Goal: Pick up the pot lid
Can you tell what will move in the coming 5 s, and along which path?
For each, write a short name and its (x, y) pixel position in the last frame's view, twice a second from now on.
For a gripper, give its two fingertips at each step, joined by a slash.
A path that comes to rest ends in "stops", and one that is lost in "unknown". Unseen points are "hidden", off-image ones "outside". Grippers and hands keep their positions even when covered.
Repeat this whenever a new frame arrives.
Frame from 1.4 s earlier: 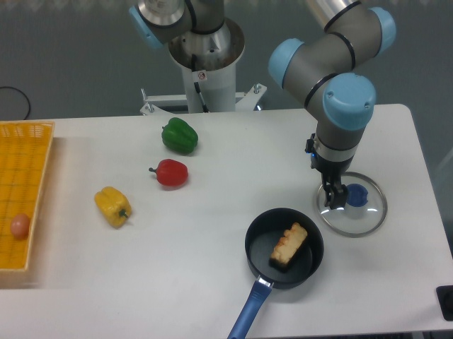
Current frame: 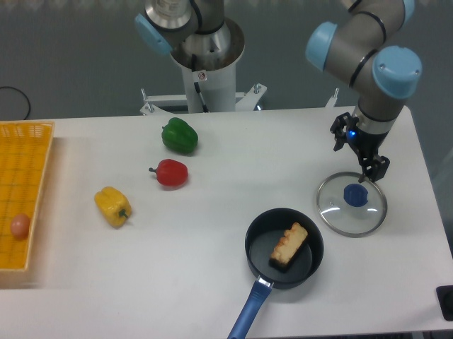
gripper: (364, 177)/(341, 148) (359, 190)/(338, 161) (369, 205)/(349, 174) (367, 209)/(347, 179) (365, 212)/(346, 182) (365, 212)/(346, 182) (365, 207)/(348, 179) (363, 207)/(347, 181) (361, 209)/(345, 182) stops

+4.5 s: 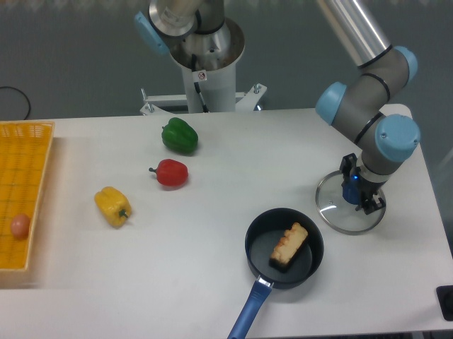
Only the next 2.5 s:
gripper: (359, 207)/(346, 185) (360, 207)/(347, 184) (358, 206)/(345, 184) (357, 206)/(345, 185) (355, 204)/(343, 184) (352, 201)/(340, 180)

